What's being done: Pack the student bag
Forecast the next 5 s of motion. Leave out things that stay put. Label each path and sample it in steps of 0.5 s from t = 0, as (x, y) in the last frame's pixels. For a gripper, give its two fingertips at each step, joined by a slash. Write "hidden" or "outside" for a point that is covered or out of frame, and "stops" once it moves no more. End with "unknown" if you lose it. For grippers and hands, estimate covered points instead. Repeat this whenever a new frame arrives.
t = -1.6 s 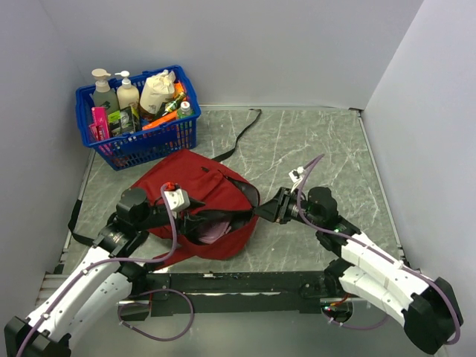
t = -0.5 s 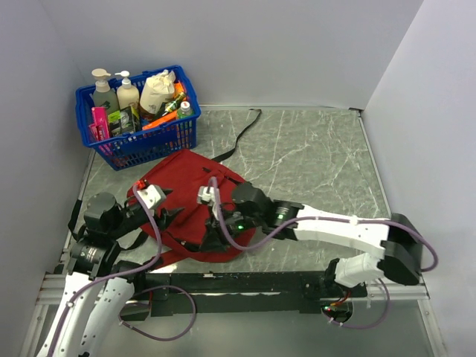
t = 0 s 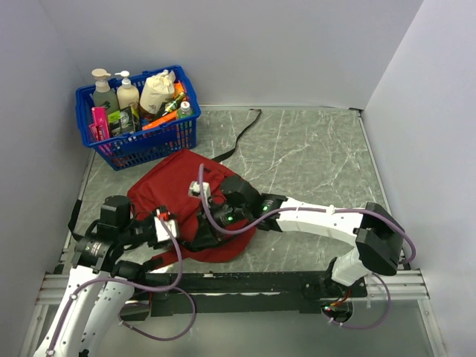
robot's left gripper: (179, 217)/(182, 234) (189, 227)/(187, 242) (193, 244)/(191, 251) (195, 242)/(193, 249) (196, 243)/(194, 250) (192, 248)/(189, 257) (192, 250)/(189, 258) (194, 247)/(194, 247) (200, 225)/(200, 225) (199, 232)/(199, 232) (196, 237)/(192, 252)
robot's right gripper: (192, 244)/(193, 240) (210, 241)/(212, 237) (211, 233)/(213, 228) (215, 233)/(217, 228) (217, 231)/(220, 227) (220, 230)/(223, 226) (222, 228)/(225, 224) (225, 226)/(227, 222) (222, 229)/(224, 226) (218, 233)/(220, 228) (215, 241)/(218, 235)

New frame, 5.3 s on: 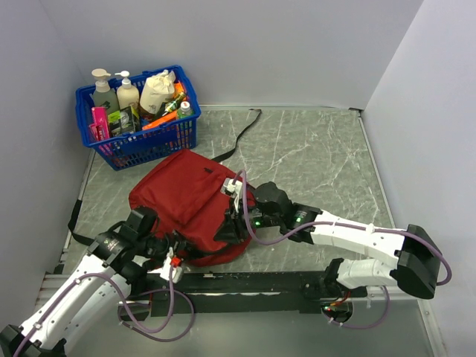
robot's left gripper: (195, 245)/(189, 259) (194, 249)/(191, 257) (196, 249)/(194, 255) (198, 246)/(197, 249) (200, 252)/(200, 252) (206, 231)/(206, 231) (201, 238)/(201, 238) (199, 241)/(191, 254) (199, 252)/(196, 256) (205, 252)/(203, 254) (206, 254)/(206, 254)
robot's right gripper: (213, 238)/(215, 232) (209, 237)/(211, 233) (212, 239)/(214, 235) (216, 241)/(218, 237) (218, 239)/(220, 235) (218, 238)/(220, 236) (221, 241)/(223, 239) (217, 247)/(219, 242) (217, 245)/(219, 241) (218, 242)/(220, 239) (220, 242)/(222, 239)

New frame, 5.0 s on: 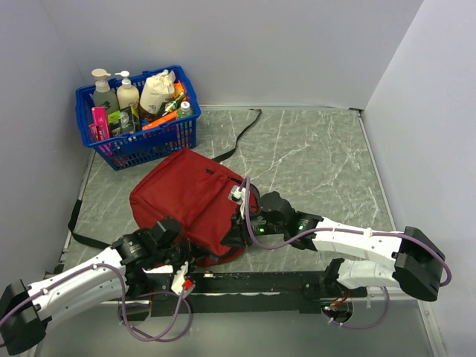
robot's left gripper: (205, 256)/(205, 256) (211, 244)/(211, 244) (206, 235)/(206, 235) (202, 241)/(195, 258) (199, 248)/(198, 251) (198, 246)/(198, 247) (199, 236)/(199, 236) (201, 232)/(201, 232) (203, 228)/(203, 228) stops
robot's right gripper: (220, 242)/(222, 239) (221, 245)/(223, 242) (214, 262)/(215, 255) (207, 262)/(208, 258) (208, 261)/(208, 258) (206, 258)/(208, 253) (205, 249)/(206, 246) (204, 236)/(204, 235) (203, 231)/(203, 231) (217, 228)/(217, 228) (222, 235)/(222, 235)

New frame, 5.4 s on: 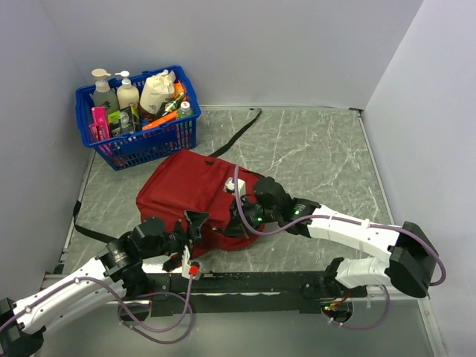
robot's left gripper: (209, 215)/(203, 231) (208, 228)/(206, 236) (208, 228)/(206, 236) (208, 230)/(206, 237) (207, 232)/(205, 239) (207, 232)/(207, 232) (208, 228)/(208, 228) stops
robot's right gripper: (224, 233)/(224, 233) (226, 236)/(226, 236) (225, 228)/(225, 228) (218, 223)/(218, 223) (221, 210)/(223, 207) (236, 235)/(237, 233) (233, 243)/(234, 241) (224, 242)/(226, 238) (227, 235)/(228, 233) (231, 234)/(233, 231) (221, 234)/(223, 231)

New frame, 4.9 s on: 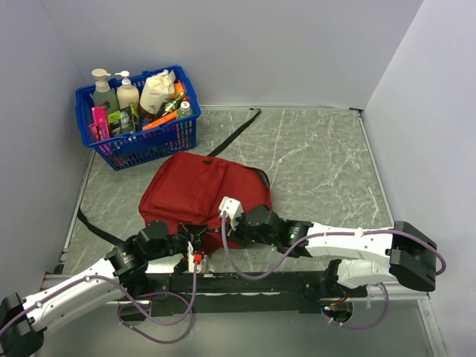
robot's right gripper: (223, 233)/(225, 230) (219, 231)/(219, 231) (216, 224)/(216, 224) (216, 223)/(216, 223) (211, 209)/(213, 206) (211, 214)/(215, 206) (206, 220)/(209, 216) (205, 224)/(207, 220) (206, 219)/(209, 214) (208, 217)/(211, 212) (206, 222)/(208, 220)

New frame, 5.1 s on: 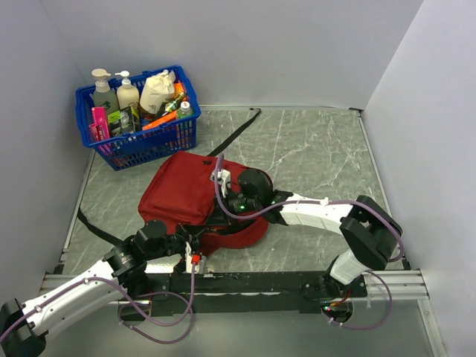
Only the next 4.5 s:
robot's right gripper: (206, 223)/(208, 220) (205, 222)/(205, 222) (222, 215)/(222, 215) (204, 220)/(208, 215) (205, 225)/(210, 219) (205, 224)/(210, 219) (203, 223)/(204, 223) (211, 222)/(211, 222) (226, 223)/(226, 223) (253, 206)/(253, 206)

